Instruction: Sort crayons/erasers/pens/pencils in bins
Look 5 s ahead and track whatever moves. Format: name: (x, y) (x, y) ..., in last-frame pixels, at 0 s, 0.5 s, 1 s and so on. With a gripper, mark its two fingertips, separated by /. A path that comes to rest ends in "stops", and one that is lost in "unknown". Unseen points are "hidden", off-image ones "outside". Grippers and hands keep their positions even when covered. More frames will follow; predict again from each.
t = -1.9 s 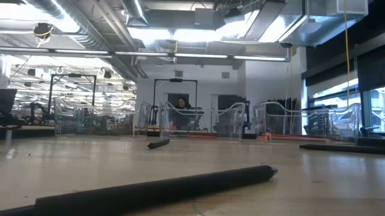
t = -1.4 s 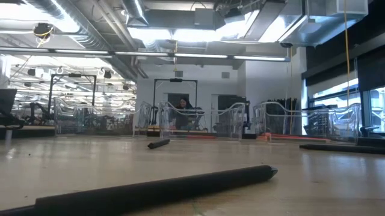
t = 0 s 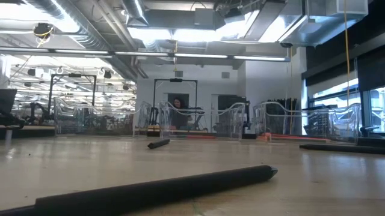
black pencil with pink eraser: hidden hidden hidden (70, 46) (130, 27) (168, 13) (173, 9) (173, 9) (174, 10) (175, 10) (221, 31)
robot's left gripper: outside outside outside outside (117, 46)/(117, 45) (160, 26)/(160, 26) (167, 21)/(167, 21) (168, 21)/(168, 20) (168, 23)/(168, 23) (167, 26)/(169, 23) (161, 30)/(163, 27)
robot's right gripper: outside outside outside outside outside outside/(203, 2) outside outside outside outside (220, 32)/(220, 32)

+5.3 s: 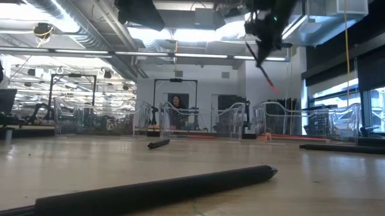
black pencil with pink eraser: (261, 67) (286, 103) (294, 109) (299, 134) (299, 137) stops
black pen: (159, 144) (159, 144) (159, 144) (159, 144) (159, 144) (159, 144) (159, 144) (159, 144) (159, 144) (159, 144) (151, 143)
robot's left gripper: (161, 29)/(163, 27) (171, 14)/(173, 11) (171, 14)/(173, 11) (171, 14)/(173, 11) (161, 32)/(164, 28) (166, 55)/(171, 51) (161, 107)/(168, 104) (162, 128)/(169, 127) (161, 130)/(168, 129) (162, 135)/(168, 135) (162, 143)/(168, 143)
robot's right gripper: (255, 66)/(256, 66) (281, 102)/(281, 101) (295, 113)/(295, 112) (295, 113)/(295, 112) (282, 89)/(284, 88) (262, 23)/(261, 28) outside/(263, 7) outside/(263, 5) stops

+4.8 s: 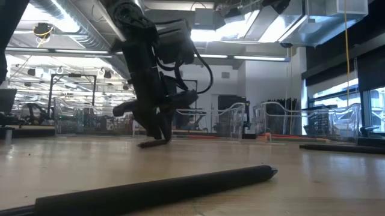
black pen: (153, 143) (148, 143) (145, 136) (140, 104) (133, 134) (141, 137) stops
robot's left gripper: (162, 139)/(168, 139) (162, 143)/(168, 143) (165, 142)/(166, 142) (165, 85)/(166, 85) (136, 68)/(136, 68) (140, 74)/(140, 74) (130, 110)/(130, 110) (128, 126)/(129, 126) (125, 125)/(130, 126) (120, 126)/(125, 128) (123, 130)/(128, 132)

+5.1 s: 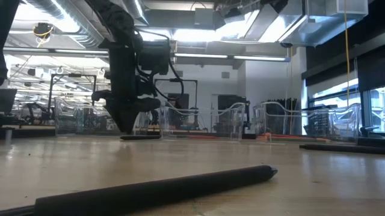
clear plastic bin: (202, 121) (202, 121) (202, 121) (202, 121) (202, 121) (202, 121) (202, 121) (206, 121) (210, 121) stops
robot's left gripper: (124, 131)/(129, 132) (123, 132)/(128, 134) (126, 135)/(131, 136) (125, 132)/(129, 134) (120, 136)/(125, 138) (123, 138)/(127, 139) (125, 140)/(126, 140) (129, 141)/(130, 141) (123, 140)/(123, 140) (110, 141)/(111, 141) (109, 140)/(109, 140)

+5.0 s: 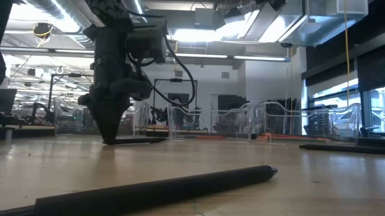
black pen: (135, 141) (144, 142) (144, 142) (144, 142) (144, 142) (144, 142) (146, 142) (146, 140) (146, 140) (144, 127) (134, 107)
robot's left gripper: (109, 140)/(109, 140) (124, 105)/(124, 105) (141, 90)/(141, 90) (151, 95)/(151, 95) (149, 97)/(153, 96) (160, 117)/(164, 116) (161, 136)/(165, 136) (162, 144)/(165, 145) (162, 146)/(162, 146) (160, 137)/(160, 137) (156, 96)/(156, 96)
robot's right gripper: outside/(256, 2) outside/(256, 2) outside/(256, 2) outside/(256, 2) outside outside stops

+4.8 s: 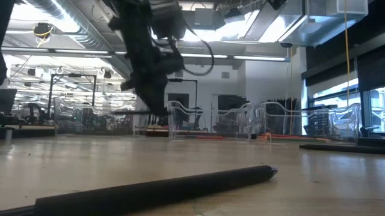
black pen: (141, 113) (124, 99) (107, 86) (105, 96) (105, 111) (104, 129) (103, 133) stops
robot's left gripper: (160, 114)/(161, 114) (139, 81)/(139, 81) (119, 85)/(120, 86) (119, 97)/(119, 97) (119, 113)/(119, 113) (122, 112)/(123, 113) (132, 89)/(135, 88) (138, 41)/(138, 38) (134, 31)/(134, 27) (134, 21)/(133, 16) (134, 22)/(133, 16)
robot's right gripper: outside outside outside outside outside outside outside/(267, 4) (308, 29)/(304, 39) (367, 100)/(370, 103) (375, 125)/(377, 127) (383, 149)/(383, 148)

